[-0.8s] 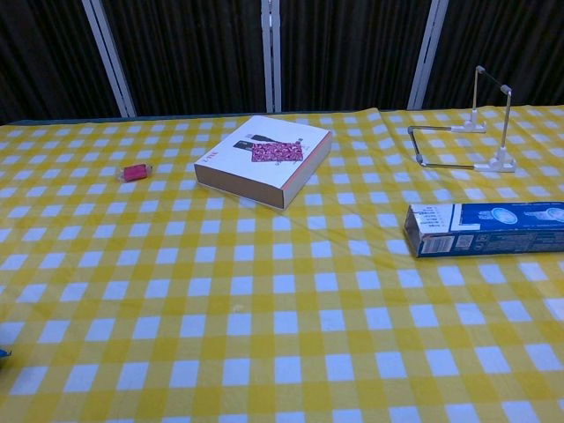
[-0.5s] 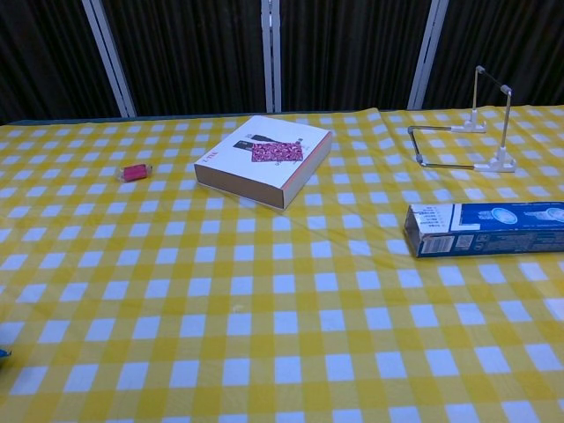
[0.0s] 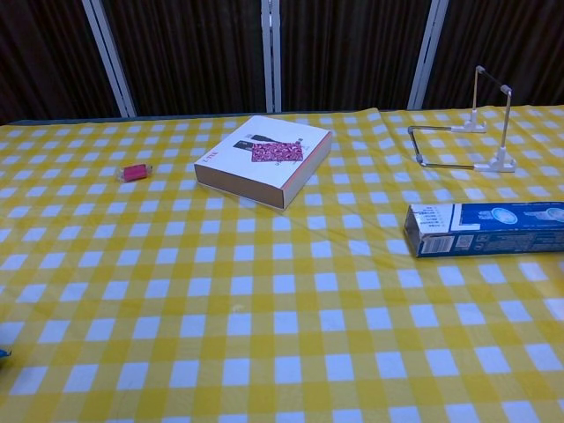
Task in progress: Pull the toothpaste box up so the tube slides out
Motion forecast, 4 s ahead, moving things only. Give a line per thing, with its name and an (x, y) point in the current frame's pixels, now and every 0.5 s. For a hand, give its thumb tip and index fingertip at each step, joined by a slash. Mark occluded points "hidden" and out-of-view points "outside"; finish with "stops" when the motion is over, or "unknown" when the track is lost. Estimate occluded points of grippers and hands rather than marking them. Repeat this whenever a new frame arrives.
blue toothpaste box: (502, 229) (502, 229) (501, 222) (493, 180) (477, 96) (437, 15) (432, 13) (450, 41) (476, 144)
toothpaste tube: hidden hidden hidden hidden hidden hidden (370, 177) (416, 247) (413, 253)
right robot hand: outside outside (509, 237)/(477, 200) (505, 191)/(473, 157) (516, 126)/(469, 93) outside outside outside (502, 157)/(462, 117)

